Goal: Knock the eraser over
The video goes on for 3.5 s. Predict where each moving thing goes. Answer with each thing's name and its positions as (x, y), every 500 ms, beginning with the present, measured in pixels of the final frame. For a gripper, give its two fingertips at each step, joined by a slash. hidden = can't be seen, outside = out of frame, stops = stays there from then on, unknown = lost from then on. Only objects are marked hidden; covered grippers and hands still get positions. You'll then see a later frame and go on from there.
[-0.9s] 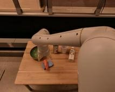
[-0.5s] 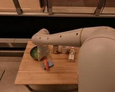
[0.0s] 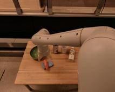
robot's right gripper: (40, 61)/(51, 59) (40, 61)/(51, 59) (40, 61)/(51, 59) (44, 60)/(48, 60) (51, 55)/(52, 55) (51, 55)/(52, 55) (55, 54)/(56, 54) (53, 53)/(54, 53)

